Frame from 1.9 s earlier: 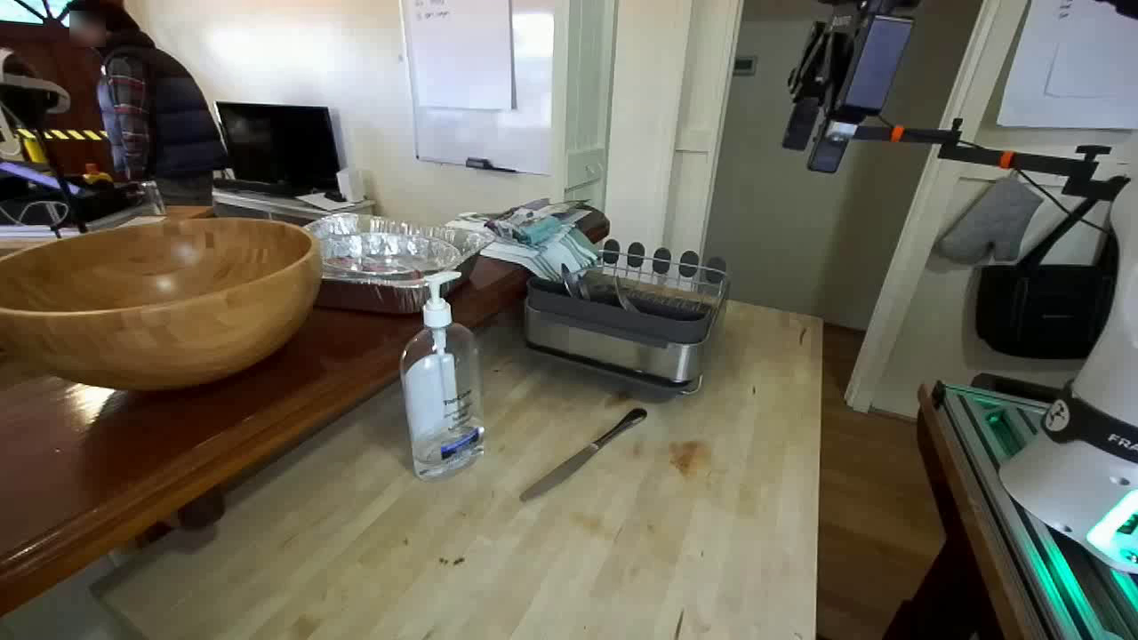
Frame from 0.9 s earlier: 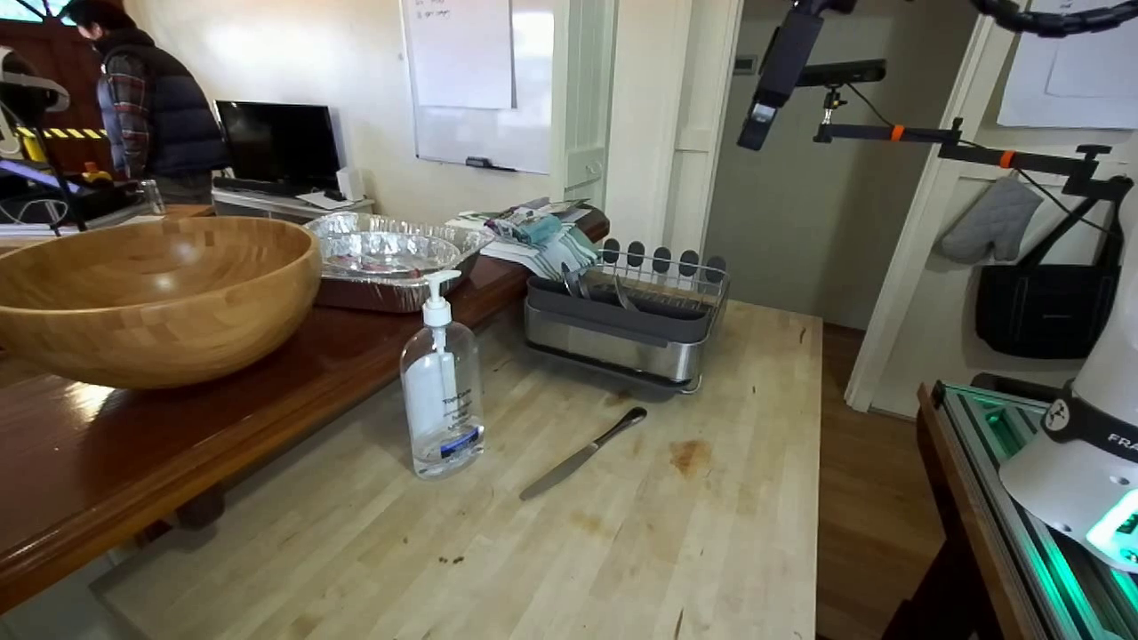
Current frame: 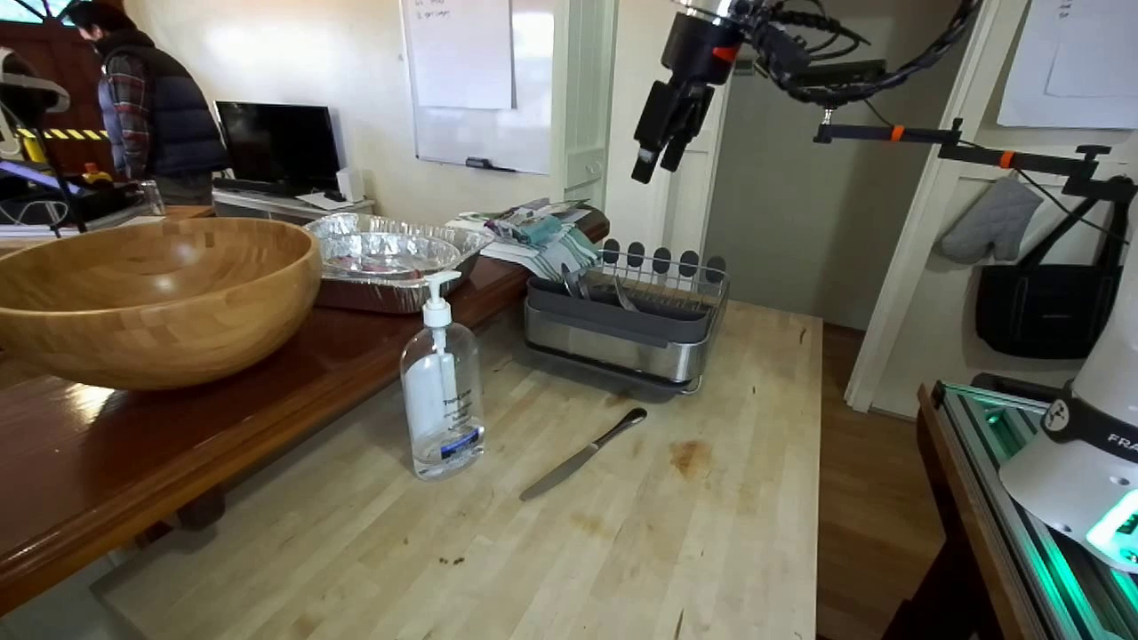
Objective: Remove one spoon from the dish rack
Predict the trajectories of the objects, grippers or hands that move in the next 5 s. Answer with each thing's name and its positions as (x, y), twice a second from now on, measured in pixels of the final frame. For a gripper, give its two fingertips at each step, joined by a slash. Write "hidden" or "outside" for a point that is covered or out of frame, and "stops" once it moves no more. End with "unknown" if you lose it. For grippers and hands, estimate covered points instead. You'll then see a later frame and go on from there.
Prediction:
silver spoon: (583, 306) (583, 306) (583, 306) (583, 306) (583, 306) (583, 306) (583, 306) (583, 306) (582, 305) (576, 293) (567, 262)
gripper: (665, 170)/(639, 182) (645, 181)/(618, 194) (646, 191)/(611, 200) (615, 219)/(573, 224) (574, 247)/(531, 250) (562, 259)/(518, 263) (563, 252)/(519, 255) (569, 270)/(526, 276) (560, 281)/(538, 284) (549, 271)/(545, 271) (540, 240)/(536, 240)

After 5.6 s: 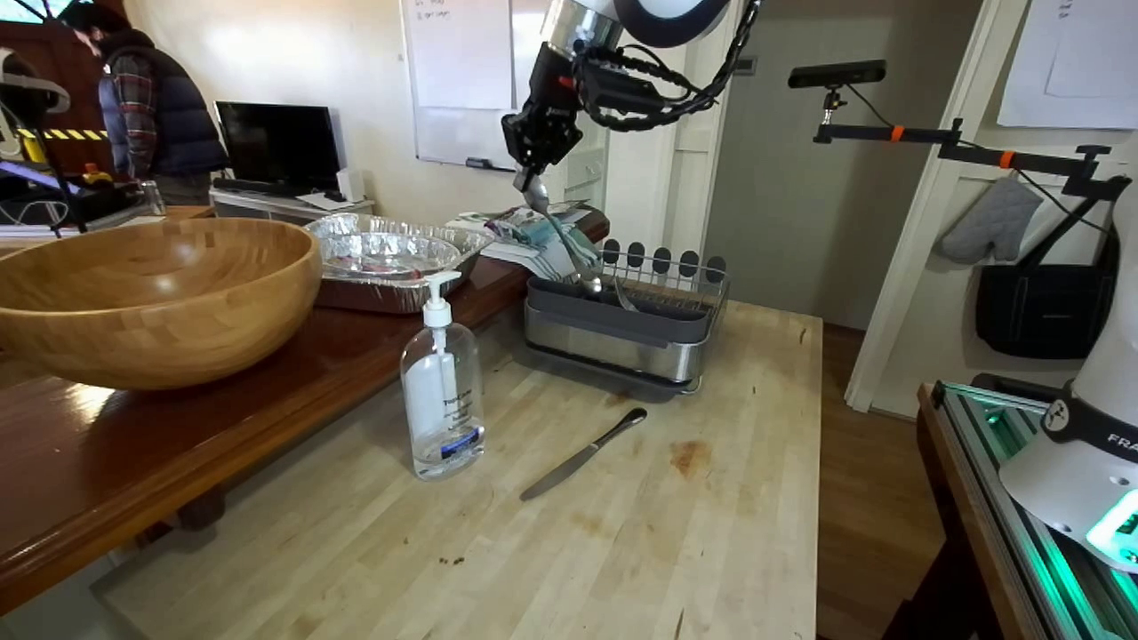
silver spoon: (555, 224) (550, 232) (562, 279) (592, 324) (611, 360) (623, 384) (633, 407) (633, 415) (633, 423) (628, 430) (621, 436)
gripper: (526, 188)/(522, 189) (516, 196)/(512, 196) (521, 245)/(518, 247) (544, 304)/(542, 307) (567, 344)/(566, 347) (588, 378)/(587, 382) (596, 404)/(596, 408) (599, 423)/(599, 427) (594, 433)/(595, 437) (587, 440)/(587, 444) (582, 448)/(582, 452)

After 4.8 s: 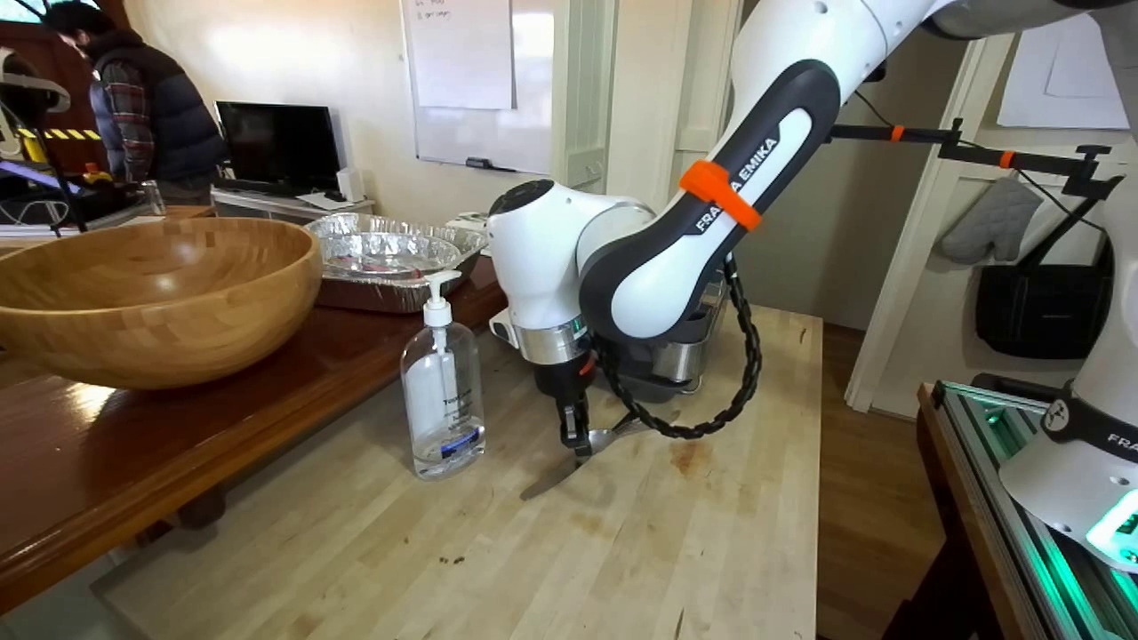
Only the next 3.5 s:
gripper: (584, 445)/(584, 450) (582, 445)/(583, 462) (575, 427)/(576, 469) (562, 413)/(560, 459) (547, 380)/(538, 422) (550, 331)/(527, 368) (582, 285)/(551, 314) (607, 256)/(574, 279)

